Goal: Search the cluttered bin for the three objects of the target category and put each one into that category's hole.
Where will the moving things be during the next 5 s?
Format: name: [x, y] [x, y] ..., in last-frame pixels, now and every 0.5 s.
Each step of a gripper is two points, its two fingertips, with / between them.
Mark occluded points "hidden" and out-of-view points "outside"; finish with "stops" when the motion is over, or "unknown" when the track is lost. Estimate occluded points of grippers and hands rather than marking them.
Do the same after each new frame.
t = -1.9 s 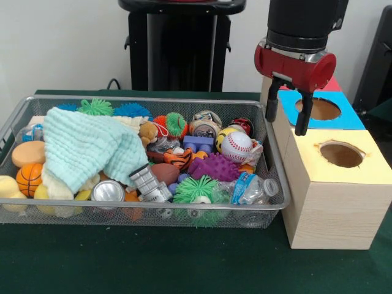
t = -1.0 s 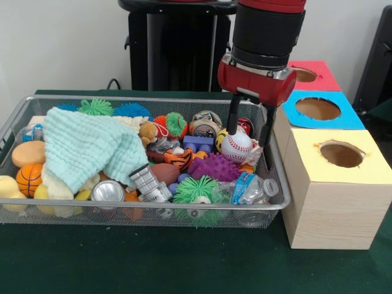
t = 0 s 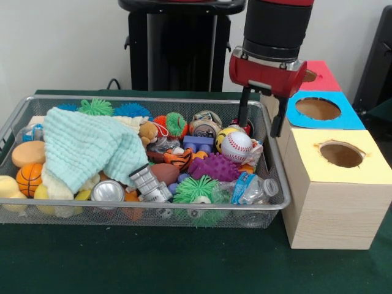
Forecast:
gripper: [266, 135]/[242, 128] [264, 113]/[240, 106] [262, 111]/[239, 104] [254, 120]/[232, 112] [239, 139]/[218, 131] [236, 157]/[214, 149] [252, 159]/[230, 152] [263, 163]/[241, 157] [263, 162]/[241, 156] [260, 152]/[237, 148] [249, 138]/[228, 134]

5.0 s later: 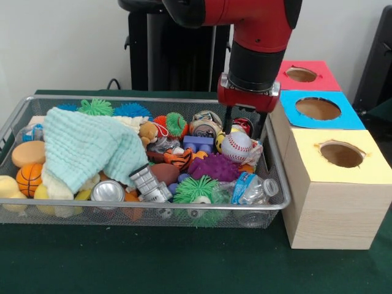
gripper: [249, 138]/[228, 134] [244, 136]/[223, 133] [250, 139]/[230, 137] [251, 139]/[232, 137] [258, 134]/[238, 132] [268, 137]/[247, 134] [269, 144]/[247, 141] [267, 149]/[245, 146] [258, 151]/[253, 150] [257, 155]/[257, 155] [259, 159]/[259, 159]

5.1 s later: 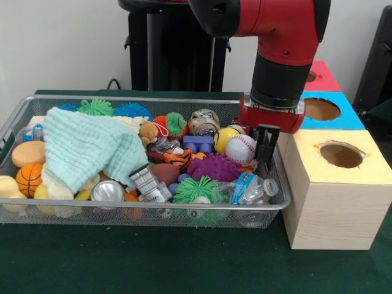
gripper: [259, 161]/[259, 161] [258, 163]/[258, 163] [257, 162]/[257, 162] [228, 151]/[228, 151] [154, 103]/[154, 103] [157, 99]/[157, 99] [197, 132]/[197, 132] [229, 142]/[229, 142] [244, 147]/[244, 147] [248, 157]/[248, 157] [243, 154]/[243, 154]

